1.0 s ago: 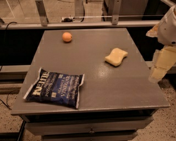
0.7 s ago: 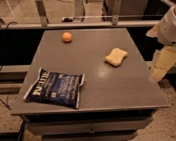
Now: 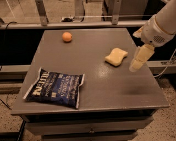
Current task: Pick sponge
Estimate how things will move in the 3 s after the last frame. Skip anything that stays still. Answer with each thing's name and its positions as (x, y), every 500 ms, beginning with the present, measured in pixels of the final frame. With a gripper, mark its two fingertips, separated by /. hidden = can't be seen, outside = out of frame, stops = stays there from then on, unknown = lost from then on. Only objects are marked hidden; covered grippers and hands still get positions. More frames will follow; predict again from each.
yellow sponge: (116, 57) (116, 57) (116, 57) (116, 56) (116, 52) (114, 47) (112, 41)
robot gripper: (133, 70)/(134, 35) (119, 67)/(126, 39) (112, 66)/(122, 43) (111, 63)/(118, 48) (112, 58)/(116, 47) (110, 52)/(114, 40) (108, 46)/(111, 35)

